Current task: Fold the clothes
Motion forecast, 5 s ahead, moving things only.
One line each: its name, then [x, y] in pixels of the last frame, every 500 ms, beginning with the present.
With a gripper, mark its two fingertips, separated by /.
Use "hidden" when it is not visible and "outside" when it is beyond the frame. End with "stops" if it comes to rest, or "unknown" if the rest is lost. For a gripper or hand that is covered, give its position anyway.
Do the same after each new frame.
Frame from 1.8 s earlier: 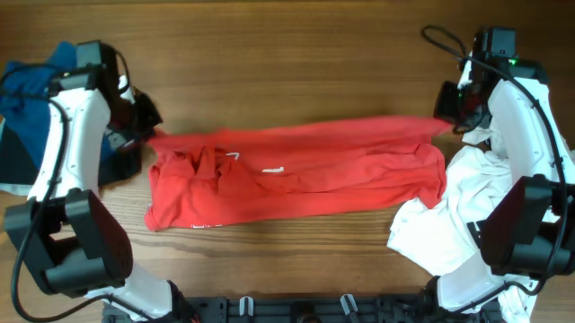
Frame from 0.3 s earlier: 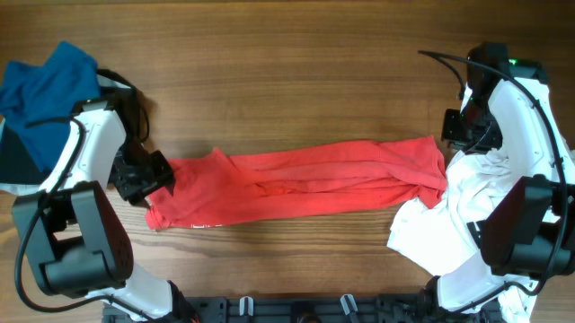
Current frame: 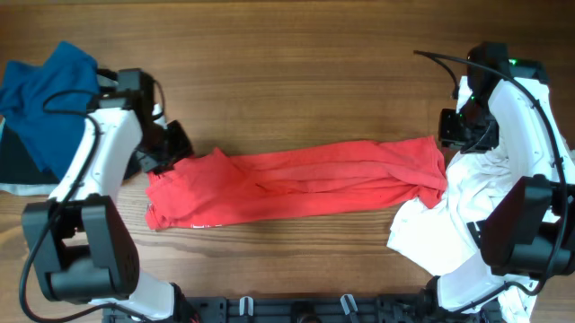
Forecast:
red T-shirt: [295, 183] [295, 183] [295, 183] [296, 183] [296, 183] [296, 183] [301, 175] [311, 159] [327, 151] [317, 153] [302, 157]
white T-shirt with black lettering: [488, 206] [488, 206] [492, 206] [507, 206] stops
robot's left gripper: [173, 165]/[190, 156] [191, 189]/[208, 180] [189, 188]/[209, 178] [189, 188]/[209, 179] [187, 189]/[210, 178] [187, 189]/[211, 177] [186, 189]/[211, 177] [184, 173]/[216, 158] [177, 172]/[215, 154] stops
robot's right gripper: [445, 148]/[460, 151] [457, 140]/[471, 147] [452, 167]/[463, 175] [547, 156]/[560, 172] [460, 118]/[490, 128] [426, 156]/[455, 162] [415, 164]/[429, 166] [432, 130]/[433, 130] [451, 113]/[451, 113] [365, 118]/[366, 118] [321, 128]/[340, 125]

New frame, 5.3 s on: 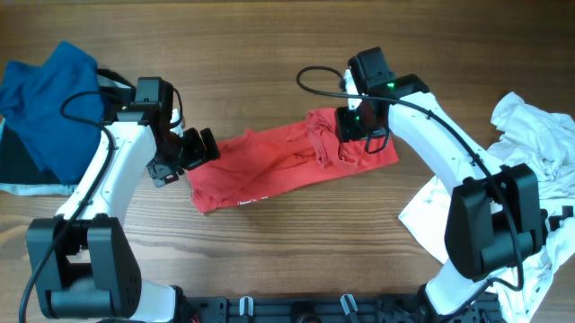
red T-shirt: [293, 160] [290, 160] [287, 160] [286, 160] [296, 160] [299, 160] [273, 153] [249, 147] [252, 146] [260, 149] [255, 145]
robot's left gripper: [177, 174]/[215, 156] [177, 174]/[215, 156] [176, 178]/[215, 160] [169, 181]/[208, 163] [172, 192]/[210, 174] [187, 190]/[222, 171] [221, 179]/[226, 177] [153, 128]/[153, 128] [233, 109]/[233, 109] [266, 137]/[271, 138] [211, 103]/[238, 98]
robot's right gripper: [339, 133]/[358, 130] [326, 152]/[341, 150] [314, 149]/[332, 145] [364, 153]/[385, 151] [387, 162]/[410, 162] [392, 161]/[417, 161] [391, 161]/[419, 161] [394, 139]/[432, 142] [407, 144]/[446, 149] [405, 145]/[445, 149] [383, 141]/[416, 141]

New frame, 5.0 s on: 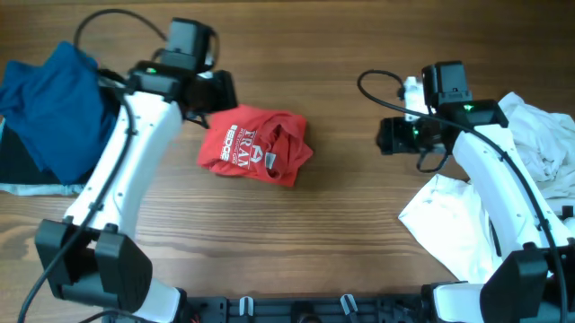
red T-shirt: [255, 144] [255, 144] [255, 144] [254, 147] [252, 150] [251, 150] [256, 150] [263, 151] [263, 151] [260, 157] [256, 163]
robot's left gripper: [204, 102]/[231, 96] [195, 134]/[219, 126] [196, 138]/[221, 130] [196, 144]/[219, 137] [193, 161]/[216, 154] [192, 161]/[217, 154] [190, 163]/[215, 157] [191, 159]/[216, 152] [197, 91]/[222, 85] [213, 138]/[214, 138] [188, 179]/[213, 174]
robot's right gripper: [377, 140]/[407, 138] [272, 126]/[293, 113] [276, 136]/[301, 132] [319, 141]/[345, 144] [287, 144]/[313, 138] [291, 168]/[302, 165] [316, 168]/[317, 168] [319, 156]/[330, 154] [303, 152]/[315, 149] [288, 161]/[300, 159] [299, 145]/[312, 142]

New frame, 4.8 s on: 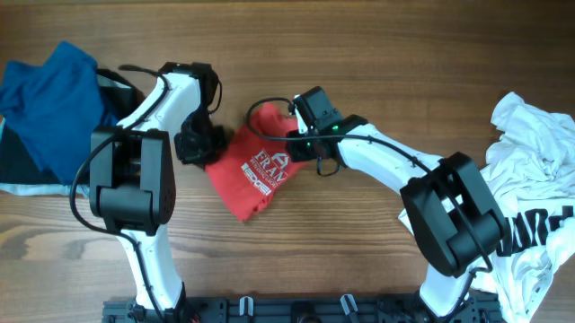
red T-shirt: [256, 162] [257, 164] [257, 164] [257, 164] [264, 169] [210, 124] [92, 84] [70, 97] [65, 100] stops
robot's left gripper: [204, 171]/[205, 170] [179, 177]/[209, 173] [208, 120]/[245, 115] [237, 128]/[267, 128] [271, 137]/[271, 137] [204, 91]/[205, 91] [70, 59]/[71, 59] [28, 71]/[29, 70] outside [128, 50]/[175, 39] [168, 130]/[215, 122]
robot's right gripper: [291, 146]/[304, 144] [309, 147]/[324, 143] [328, 126]/[352, 120] [329, 128]/[353, 123] [330, 129]/[354, 124] [333, 130]/[356, 125] [334, 133]/[358, 128] [335, 133]/[358, 129] [322, 135]/[365, 127] [322, 109]/[366, 108] [388, 105]/[435, 113]

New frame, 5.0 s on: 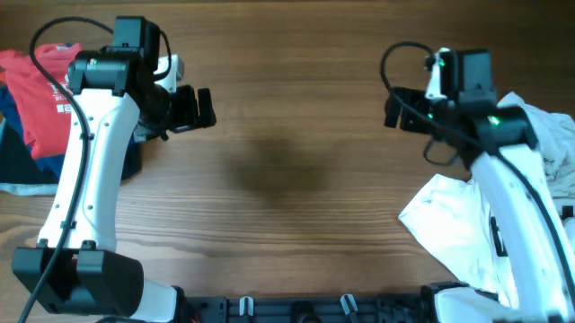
robot's left gripper: [168, 130]/[215, 122] [173, 154]/[225, 155] [162, 172]/[216, 174] [162, 172]/[216, 174] [162, 171]/[216, 174] [162, 171]/[216, 174] [162, 171]/[216, 174] [162, 172]/[216, 175] [153, 199]/[202, 196] [156, 167]/[205, 170] [163, 172]/[210, 176]
robot's right gripper: [388, 105]/[435, 113] [417, 164]/[467, 169] [420, 180]/[471, 185] [420, 181]/[472, 185] [413, 172]/[464, 166] [389, 173]/[436, 161] stops

